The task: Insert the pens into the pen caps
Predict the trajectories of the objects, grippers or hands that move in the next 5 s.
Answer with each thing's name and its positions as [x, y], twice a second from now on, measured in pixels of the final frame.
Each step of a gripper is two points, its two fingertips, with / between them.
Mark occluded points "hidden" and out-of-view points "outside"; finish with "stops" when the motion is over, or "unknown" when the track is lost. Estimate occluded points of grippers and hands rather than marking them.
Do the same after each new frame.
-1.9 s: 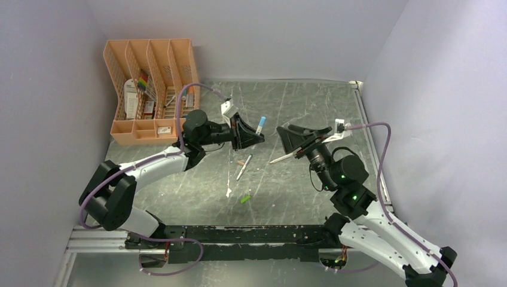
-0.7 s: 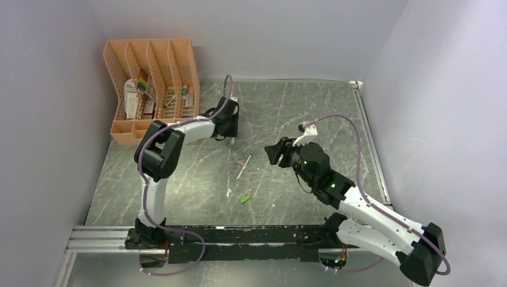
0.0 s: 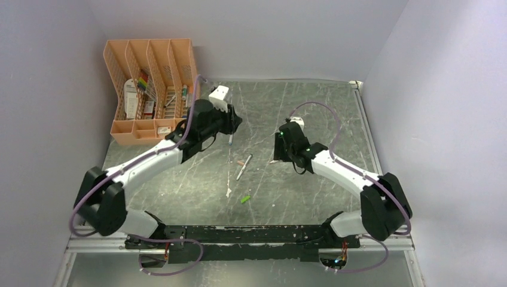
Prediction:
white pen with orange tip: [281, 159] [281, 159] [281, 164] [279, 164] [276, 164] [269, 152] [261, 141] [263, 138] [266, 135] stops
robot's left gripper: [236, 117]/[242, 120] [247, 152]/[247, 152] [249, 151]/[249, 151] [249, 150]/[249, 150] [244, 146]/[252, 151] [252, 142]/[254, 145] [260, 140]/[261, 144] [261, 134]/[262, 138] [265, 134]/[268, 139] [267, 130]/[270, 135] [265, 124]/[268, 128]
robot's right gripper: [276, 153]/[289, 154] [287, 153]/[290, 153] [285, 165]/[287, 165] [273, 166]/[285, 166] [276, 165]/[277, 165] [268, 145]/[270, 144] [261, 144]/[262, 144] [264, 142]/[265, 142] [265, 140]/[267, 140] [267, 137]/[269, 136] [265, 140]/[266, 140]

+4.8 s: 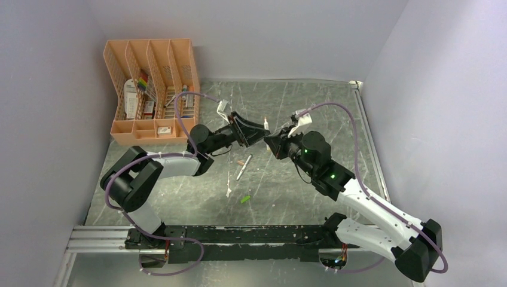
robot's right gripper: [266, 138]/[268, 137] [265, 141]/[266, 140] [262, 142]/[267, 140] [254, 146]/[263, 141] [251, 146]/[258, 141] [256, 141]/[257, 141] stops

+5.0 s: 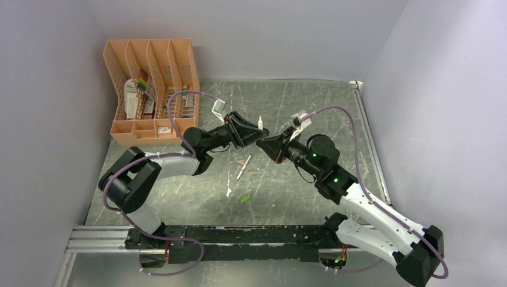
white pen with orange tip: [260, 132] [260, 130] [229, 110] [219, 123] [221, 125] [219, 125] [219, 125] [218, 125] [219, 126] stops
robot's left gripper: [269, 131]/[268, 133] [267, 130]/[267, 131] [235, 108]/[235, 109] [223, 120]/[224, 120] [225, 123]/[226, 124] [224, 124]/[225, 124] [224, 124]/[224, 124] [223, 124]/[223, 124] [223, 124]/[224, 124] [226, 127]/[227, 127] [226, 128]/[227, 128]
robot's right gripper: [258, 141]/[260, 140] [256, 143]/[262, 139] [257, 146]/[263, 144] [238, 156]/[239, 156] [244, 167]/[245, 167] [238, 162]/[245, 159] [236, 162]/[243, 159] [239, 162]/[241, 161] [243, 160]/[244, 159] [260, 172]/[262, 172] [261, 176]/[268, 173]

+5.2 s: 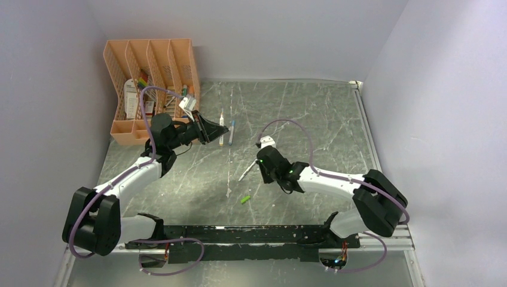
white pen with orange tip: [222, 129] [221, 129] [221, 129] [220, 130] [220, 131] [219, 131] [219, 131] [221, 134] [232, 141] [248, 150] [255, 151]
small orange pen cap: hidden hidden hidden [262, 175] [262, 175] hidden hidden hidden hidden [260, 132] [258, 131]
robot's left gripper: [226, 128]/[227, 128] [226, 128]/[227, 128] [226, 129]/[226, 129] [225, 130]/[226, 130] [225, 129]/[225, 130] [224, 129]/[225, 130] [224, 130]/[225, 130] [227, 133]/[227, 133] [241, 144]/[242, 144] [257, 152]/[257, 153] [262, 150]/[262, 150]
robot's right gripper: [263, 173]/[264, 172] [262, 181]/[263, 181] [266, 177]/[267, 177] [265, 174]/[266, 174] [257, 167]/[266, 166] [258, 172]/[265, 171] [261, 172]/[262, 171] [261, 163]/[262, 163] [261, 140]/[262, 140] [260, 124]/[261, 124] [259, 124]/[260, 124]

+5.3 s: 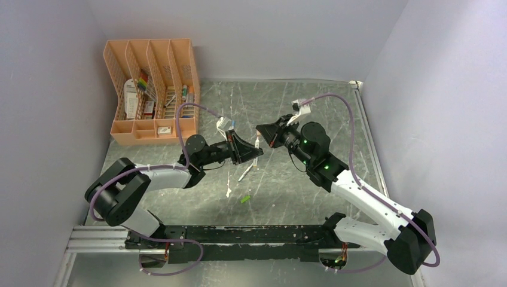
white pen with orange tip: [257, 151] [257, 151] [259, 148] [261, 147] [262, 147] [263, 148] [264, 148] [266, 143] [264, 144] [261, 143] [258, 145]
small orange pen cap: [258, 132] [257, 135] [260, 134] [264, 133] hidden hidden hidden [269, 129] hidden hidden hidden
robot's left gripper: [263, 151]/[263, 151] [263, 150]/[263, 150] [266, 147]/[266, 148] [268, 147]/[268, 148] [270, 149]/[270, 149] [270, 151]/[270, 152] [271, 151]/[271, 152] [273, 143]/[273, 144] [269, 145]/[268, 145] [266, 146]/[266, 147] [264, 146]/[263, 147]

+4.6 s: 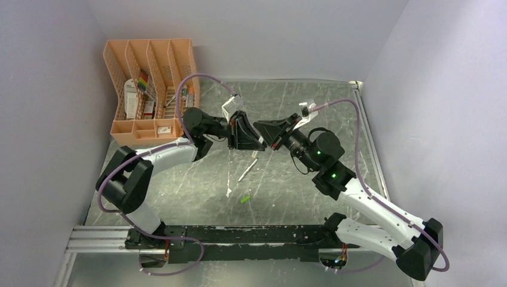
white pen with orange tip: [260, 143] [256, 143] [246, 123] [238, 127] [236, 132] stops
small orange pen cap: hidden hidden [249, 109] [242, 112] hidden hidden [238, 126] stops
thin white pen: [248, 170] [248, 170] [248, 170] [248, 170] [248, 170] [248, 170] [248, 170] [248, 170] [246, 169] [250, 168] [250, 150]
robot's left gripper: [265, 145]/[265, 146] [260, 146]/[260, 147] [251, 121]/[251, 121] [240, 127]/[241, 127] [237, 133]/[238, 133] [236, 133]/[240, 133] [241, 118]/[244, 118] [227, 128]/[230, 129] [224, 128]/[227, 128] [224, 125]/[229, 125] [237, 125]/[243, 128]
robot's right gripper: [253, 126]/[255, 125] [255, 132]/[259, 130] [269, 136]/[281, 134] [264, 146]/[275, 143] [263, 149]/[274, 146] [262, 150]/[273, 148] [255, 169]/[266, 166] [243, 172]/[255, 169] [242, 170]/[250, 168] [251, 171]/[252, 171] [249, 150]/[250, 150]

